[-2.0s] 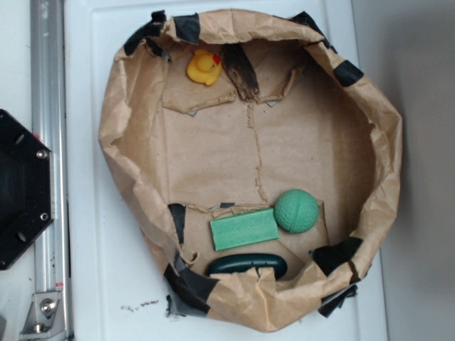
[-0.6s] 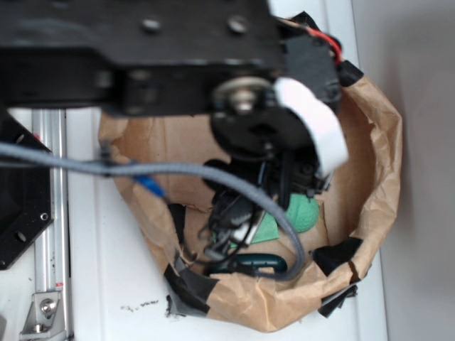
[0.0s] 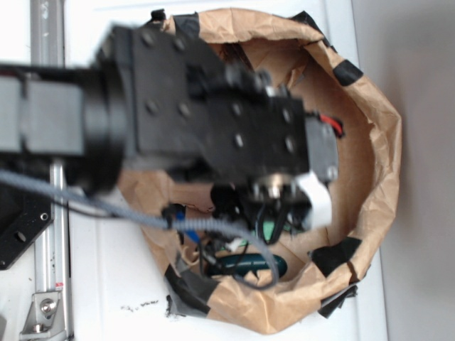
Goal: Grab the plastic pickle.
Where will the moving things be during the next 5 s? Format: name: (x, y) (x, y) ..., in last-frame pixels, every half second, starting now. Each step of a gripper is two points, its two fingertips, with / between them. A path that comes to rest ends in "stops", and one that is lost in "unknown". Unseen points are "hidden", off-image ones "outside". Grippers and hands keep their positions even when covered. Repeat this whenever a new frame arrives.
black robot gripper: (242, 217)/(267, 156) (241, 246)/(262, 186) (236, 252)/(254, 190) (232, 258)/(247, 194) (227, 259)/(256, 202) (241, 271)/(263, 214) (247, 281)/(267, 224) (246, 281)/(267, 224) (238, 274)/(262, 217) (240, 271)/(265, 217) (244, 270)/(269, 217)

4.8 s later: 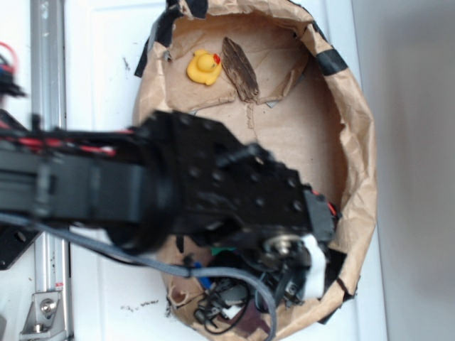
black robot gripper: (242, 270)/(267, 217) (248, 270)/(273, 217) (252, 202)/(277, 146) (251, 191)/(275, 133) (243, 224)/(268, 163) (244, 221)/(268, 161) (247, 245)/(270, 186) (250, 269)/(271, 212) (246, 272)/(265, 215) (241, 270)/(258, 213) (253, 247)/(267, 192)

